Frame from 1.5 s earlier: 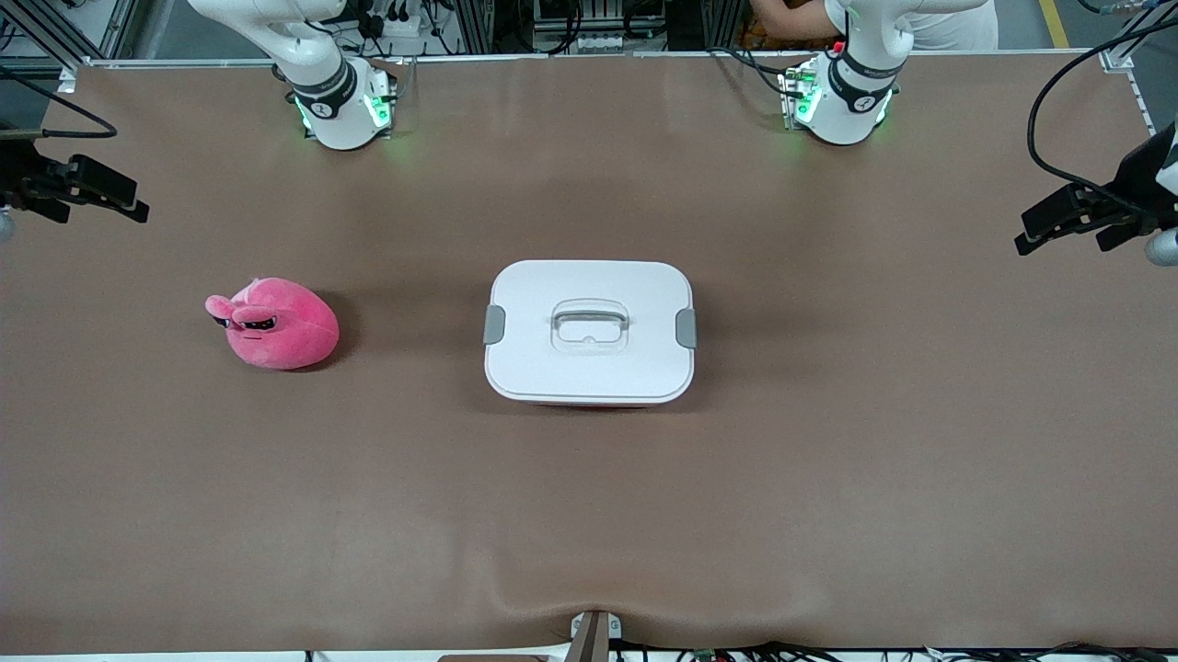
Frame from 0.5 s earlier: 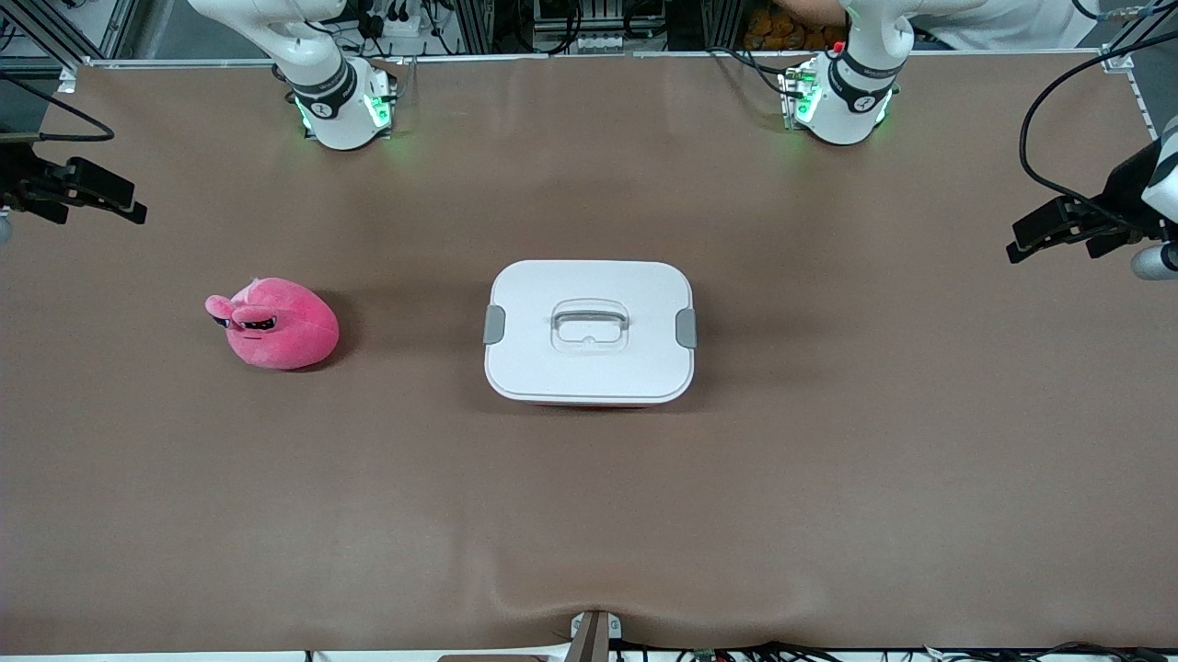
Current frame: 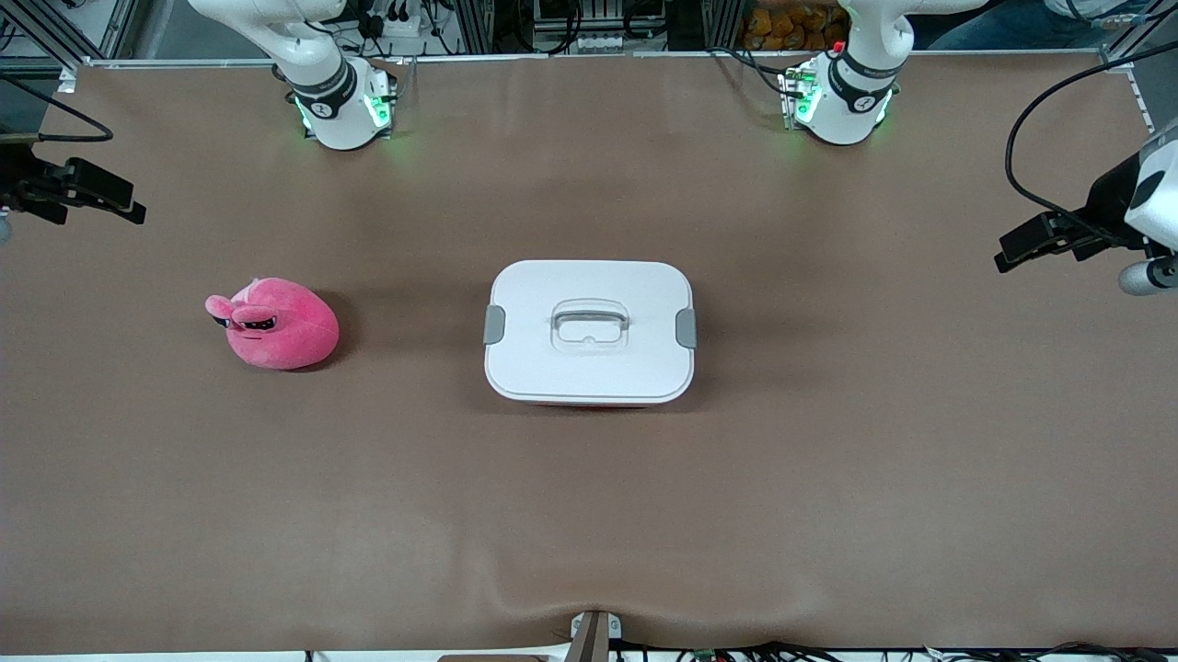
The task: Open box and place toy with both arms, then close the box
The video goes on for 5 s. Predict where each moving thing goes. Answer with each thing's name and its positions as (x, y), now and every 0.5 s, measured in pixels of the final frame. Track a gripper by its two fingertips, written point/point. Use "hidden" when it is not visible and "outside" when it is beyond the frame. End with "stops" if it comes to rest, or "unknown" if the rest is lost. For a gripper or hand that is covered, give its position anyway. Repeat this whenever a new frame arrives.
robot's left gripper: (1000, 267)/(1072, 255) (956, 290)/(1017, 260) (949, 300)/(1004, 262) (918, 309)/(960, 261) (890, 325)/(920, 267) (857, 327)/(875, 264) (804, 334)/(815, 270) (751, 340)/(754, 276) (688, 328)/(688, 267) (652, 331)/(650, 272) (625, 332)/(622, 275)
robot's right gripper: (68, 217)/(141, 216) (68, 217)/(141, 217) (69, 217)/(141, 216) (69, 217)/(141, 216) (69, 217)/(142, 216) (76, 220)/(147, 218) (86, 231)/(156, 229) (93, 234)/(164, 230) stops

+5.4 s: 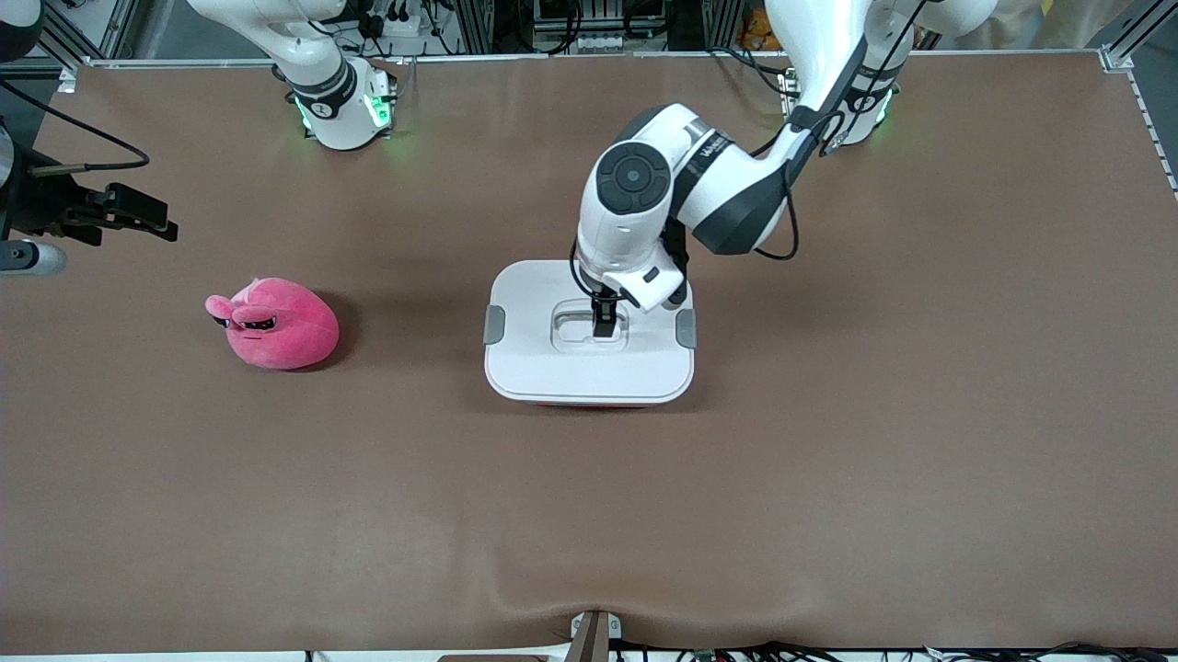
robot's left gripper: (599, 325)/(599, 270) (599, 328)/(601, 275) (591, 329)/(594, 276) (589, 336)/(591, 286) (589, 335)/(590, 292) (588, 326)/(588, 302) (588, 322)/(589, 308) stops
robot's right gripper: (103, 238)/(173, 234) (111, 243)/(181, 238) (136, 259)/(204, 253) (192, 313)/(251, 296) (209, 325)/(261, 295) (221, 341)/(259, 297) (246, 337)/(275, 290) (249, 340)/(273, 291) (238, 347)/(259, 298) (239, 348)/(257, 302) (255, 334)/(261, 316)

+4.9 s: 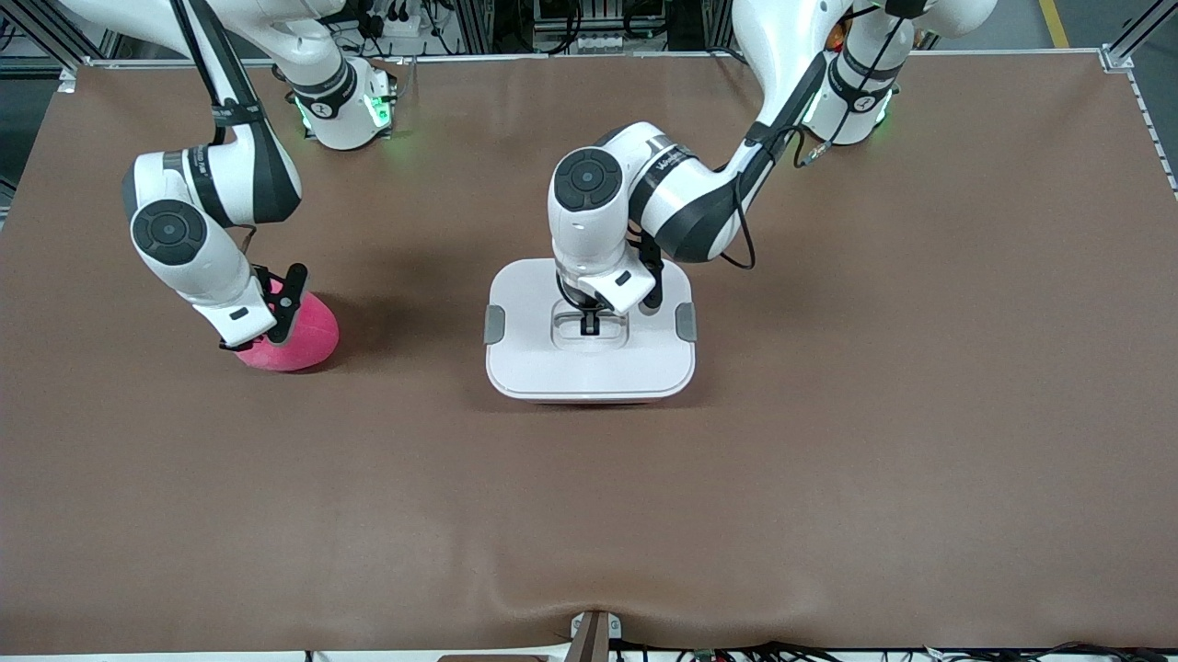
white box lid with handle: (591, 329) (591, 329) (589, 329) (588, 329) (587, 328) (585, 327) (589, 329) (592, 331) (619, 345) (687, 378) (755, 411)
pink plush toy: (282, 326) (282, 326) (282, 327) (277, 330) (272, 333) (267, 336) (257, 335) (246, 334) (255, 329) (301, 320) (346, 310)
robot's left gripper: (590, 319)/(590, 316) (590, 319)/(590, 316) (589, 320)/(589, 316) (588, 320)/(588, 316) (586, 320)/(587, 316) (586, 320)/(586, 316) (586, 319)/(586, 315) (588, 321)/(589, 317) (608, 333)/(608, 329) (657, 364)/(657, 359) (745, 406)/(745, 401)
robot's right gripper: (252, 338)/(262, 311) (257, 328)/(259, 321) (257, 329)/(259, 323) (236, 328)/(239, 322) (230, 328)/(232, 322) (230, 328)/(233, 322) (230, 328)/(233, 322) (213, 326)/(216, 319) (197, 322)/(201, 316) (193, 314)/(198, 308) (272, 303)/(279, 298)

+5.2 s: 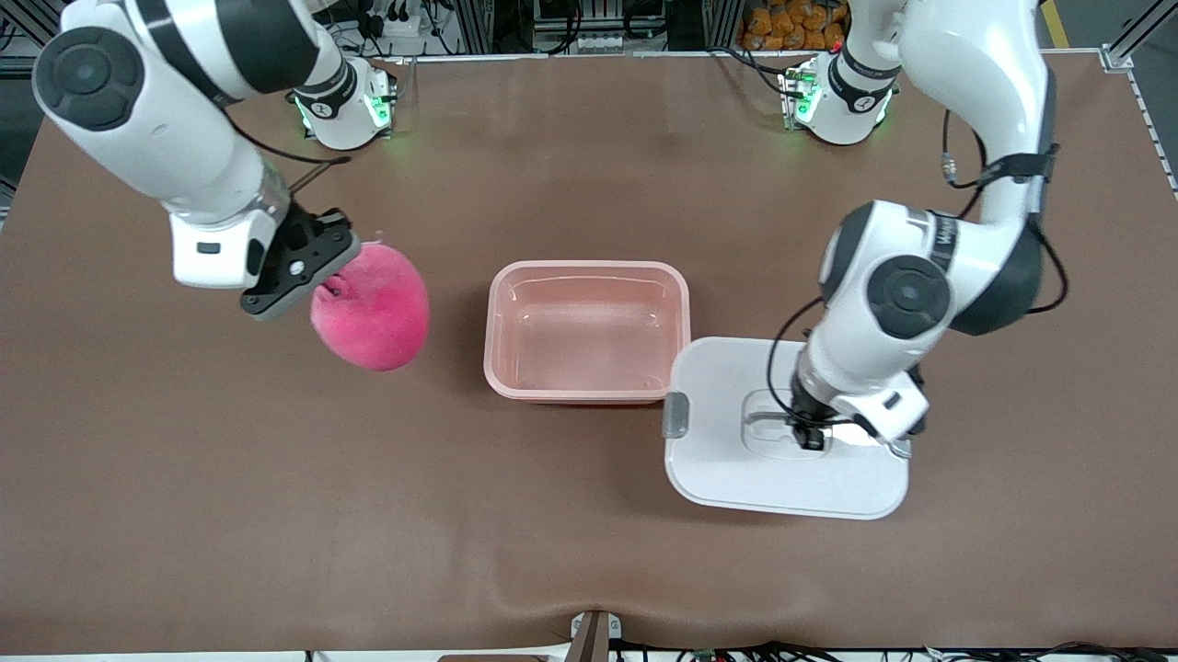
white box lid with handle: (788, 427) (841, 439) (876, 435) stops
pink plush toy: (368, 305) (466, 298) (528, 286) (555, 300) (559, 310) (556, 319) (553, 327) (549, 334) (571, 335) (584, 336) (597, 338)
robot's left gripper: (789, 422)/(789, 417) (849, 436)/(849, 431) (887, 431)/(888, 427) stops
robot's right gripper: (327, 285)/(333, 280) (439, 278)/(446, 274) (509, 260)/(517, 258) (533, 280)/(540, 279) (545, 289)/(551, 289) (539, 299)/(546, 299) (538, 306)/(545, 306) (536, 321)/(542, 321) (572, 332)/(578, 332) (631, 331)/(637, 331) (633, 339)/(647, 339)

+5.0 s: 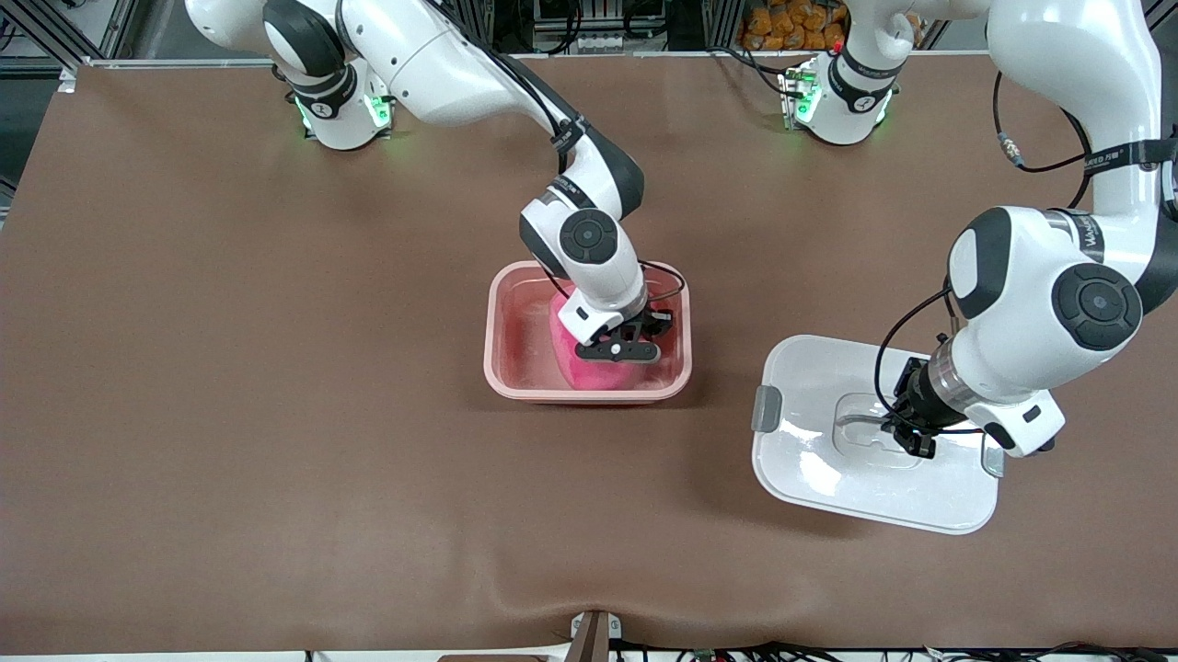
white box lid with handle: (876, 432) (876, 432) (876, 432) (859, 429) (841, 426) (786, 410) (737, 399) (701, 387) (663, 371) (624, 355) (599, 345)
pink plush toy: (598, 338) (571, 336) (571, 336) (571, 336) (571, 336) (571, 336) (571, 336) (571, 336) (571, 336) hidden hidden
robot's left gripper: (888, 429)/(888, 425) (889, 429)/(889, 425) (887, 428)/(887, 424) (884, 428)/(884, 424) (852, 423)/(852, 418) (794, 406)/(794, 402) (741, 395)/(741, 390) (707, 383)/(707, 378) (665, 365)/(665, 360) (618, 342)/(618, 338) (601, 334)/(601, 330)
robot's right gripper: (631, 339)/(648, 339) (612, 340)/(661, 341) (586, 356)/(642, 359) (439, 347)/(501, 358) (279, 338)/(343, 341) (159, 277)/(224, 280) (96, 209)/(169, 208) (48, 193)/(126, 192) (33, 185)/(112, 185) (18, 180)/(101, 183) (19, 185)/(102, 188)

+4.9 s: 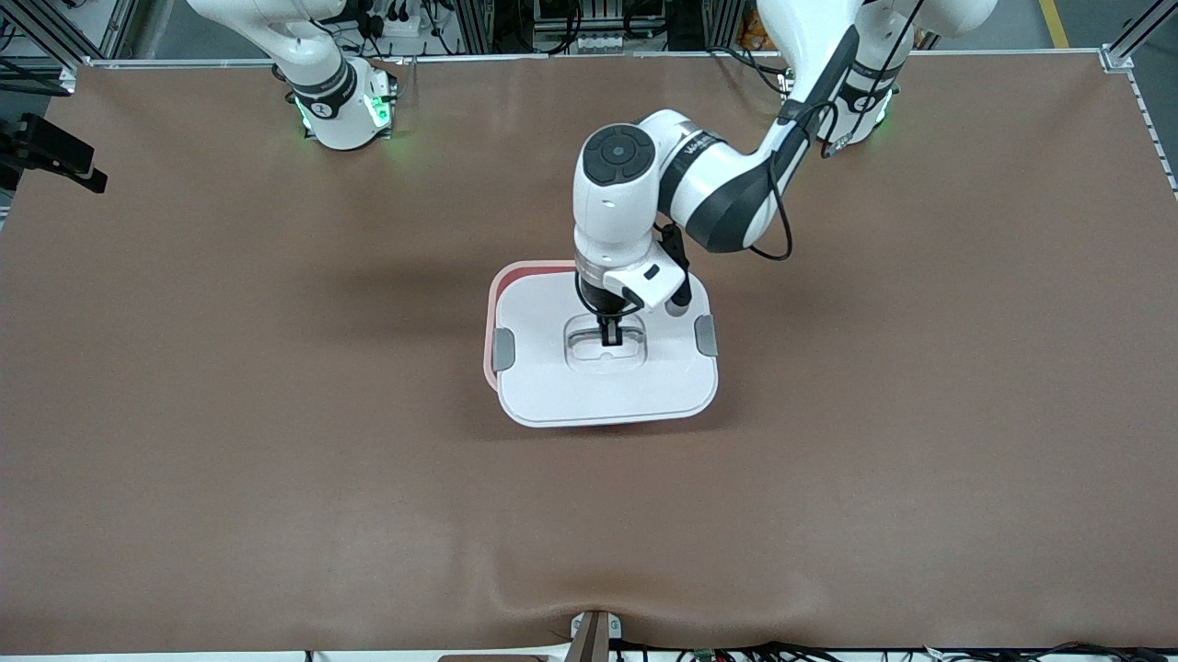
white box lid with handle: (604, 348) (585, 335) (578, 333) (581, 326) stops
robot's left gripper: (606, 338)/(606, 334) (584, 324)/(584, 320) (577, 321)/(578, 317) (583, 313)/(583, 310) (589, 316)/(589, 313) (590, 316)/(591, 312) (585, 315)/(585, 311) (588, 319)/(588, 316) (587, 319)/(587, 315) (587, 319)/(587, 316) (588, 331)/(587, 312)
robot's right gripper: (19, 182)/(102, 185) (25, 198)/(107, 201) (31, 202)/(111, 205) (32, 202)/(113, 205) stops

